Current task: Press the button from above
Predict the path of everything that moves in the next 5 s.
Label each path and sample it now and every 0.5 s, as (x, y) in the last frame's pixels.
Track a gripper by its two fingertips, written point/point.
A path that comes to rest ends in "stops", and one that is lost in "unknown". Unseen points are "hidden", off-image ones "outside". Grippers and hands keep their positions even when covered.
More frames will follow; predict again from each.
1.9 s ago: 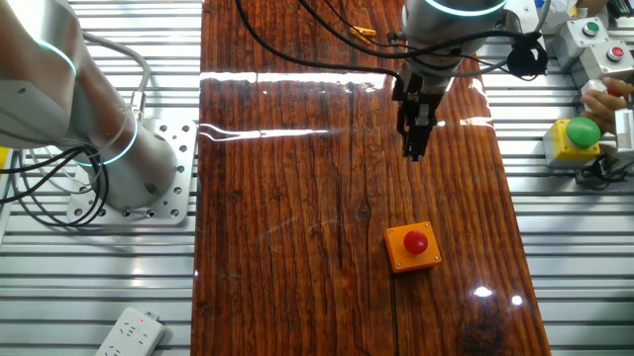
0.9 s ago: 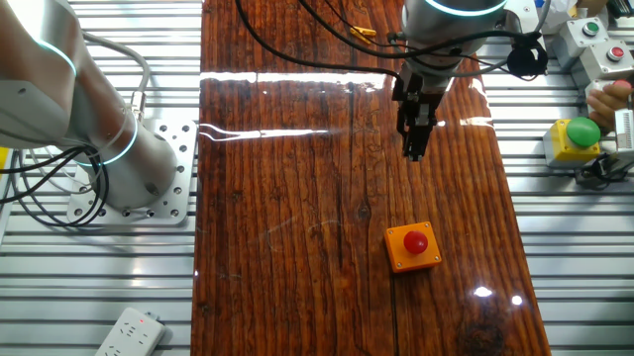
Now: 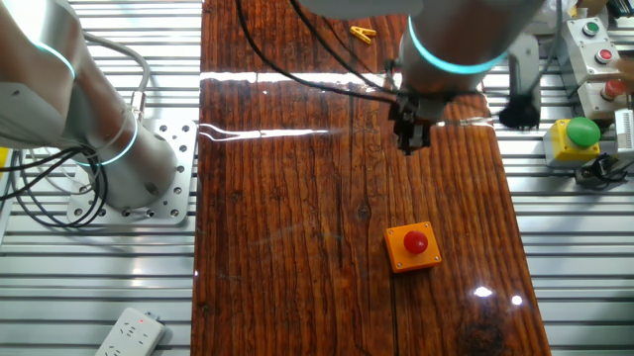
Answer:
gripper: (403, 115)/(403, 143) (403, 129)/(403, 130) (403, 129)/(403, 129) (408, 152)/(408, 152) (405, 192)/(405, 192) (429, 206)/(429, 206) (444, 205)/(444, 205) (434, 201)/(434, 201) (430, 193)/(430, 193) (426, 188)/(426, 188) (429, 196)/(429, 196)

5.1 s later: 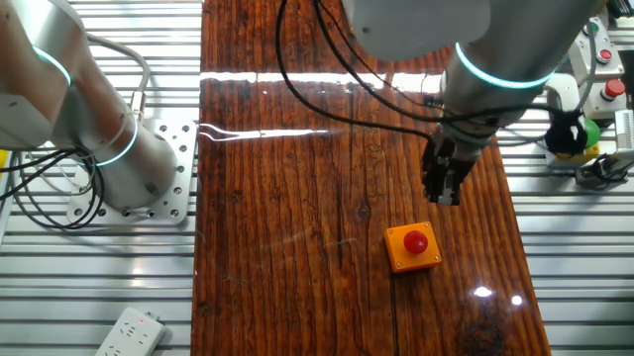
gripper: (429, 196)/(429, 196) (425, 206)/(425, 206) (421, 208)/(421, 208) (421, 200)/(420, 216) (423, 181)/(421, 224) (425, 176)/(422, 221) (427, 174)/(421, 217) (430, 181)/(422, 222) (425, 185)/(418, 227) (421, 191)/(416, 234) (422, 196)/(416, 239)

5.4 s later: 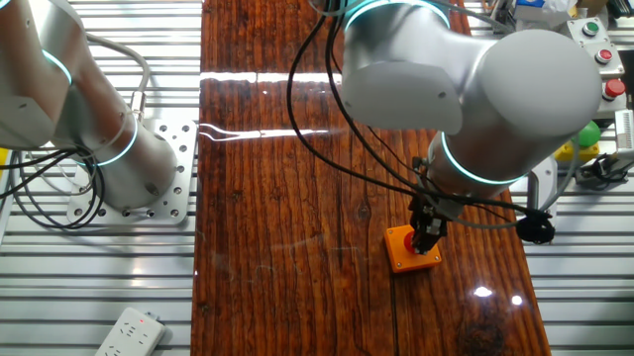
gripper: (422, 197)/(417, 239) (422, 198)/(416, 240) (423, 197)/(418, 240) (422, 198)/(418, 240) (423, 193)/(419, 237) (433, 171)/(427, 214) (438, 140)/(430, 181) (435, 117)/(429, 148) (427, 105)/(423, 128) (415, 107)/(413, 117) (398, 108)/(396, 117)

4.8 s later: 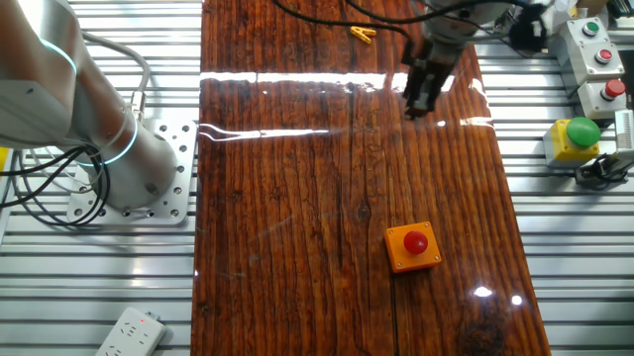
gripper: (406, 108)/(404, 117) (393, 112)/(391, 121) (392, 113)/(390, 122) (390, 116)/(389, 118) (392, 116)/(392, 116) (418, 113)/(418, 113) (409, 117)/(409, 117) (398, 113)/(398, 113) (395, 113)/(395, 113) stops

